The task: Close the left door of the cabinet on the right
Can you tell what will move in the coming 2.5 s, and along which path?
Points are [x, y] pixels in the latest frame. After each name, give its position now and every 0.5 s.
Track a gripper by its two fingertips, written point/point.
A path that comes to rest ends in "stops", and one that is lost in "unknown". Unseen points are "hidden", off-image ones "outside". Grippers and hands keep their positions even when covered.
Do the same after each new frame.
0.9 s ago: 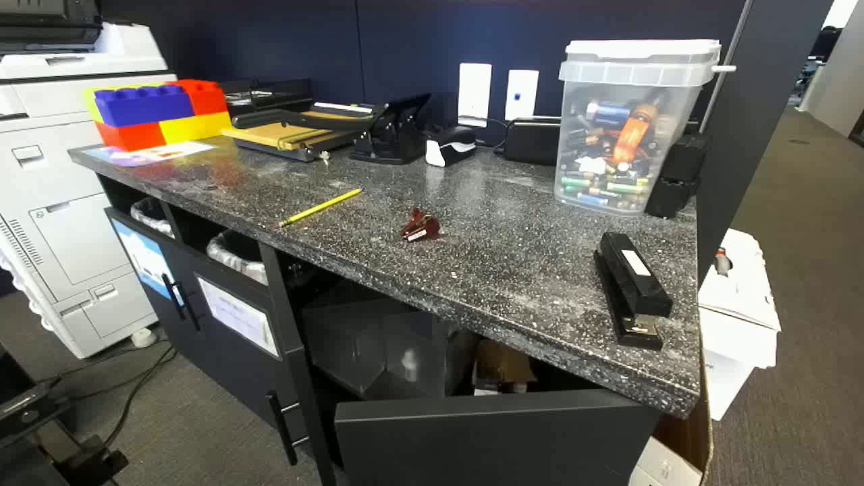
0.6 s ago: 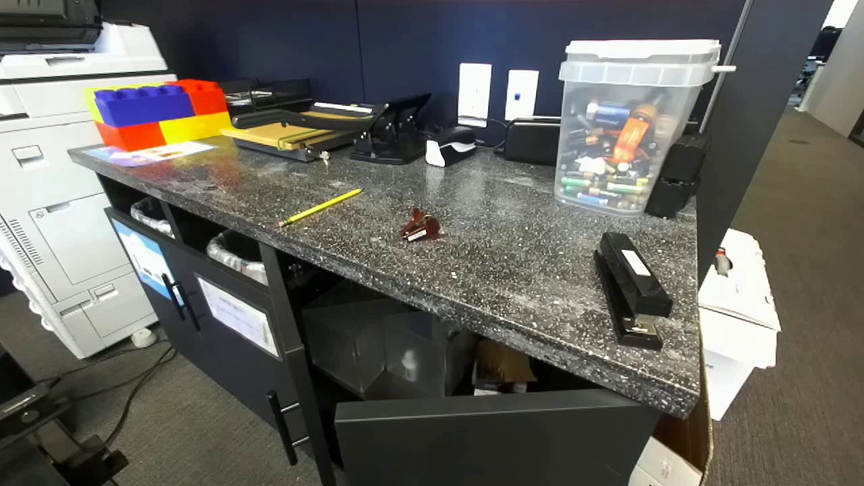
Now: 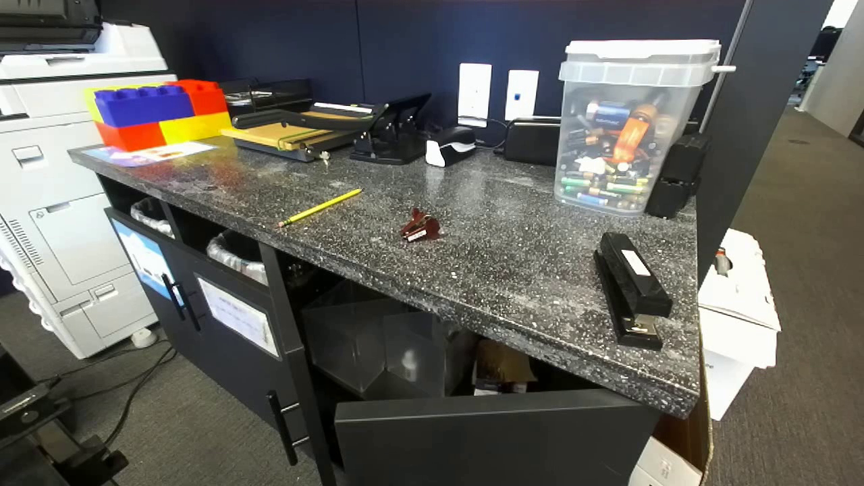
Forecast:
black cabinet door: [298, 379] [298, 379] [298, 379] [302, 380] [323, 380] [344, 369]
gripper: outside [145, 259]/[133, 227] [218, 357]/[204, 315] [264, 362]/[251, 321] [304, 346]/[291, 307] [323, 323]/[309, 284]

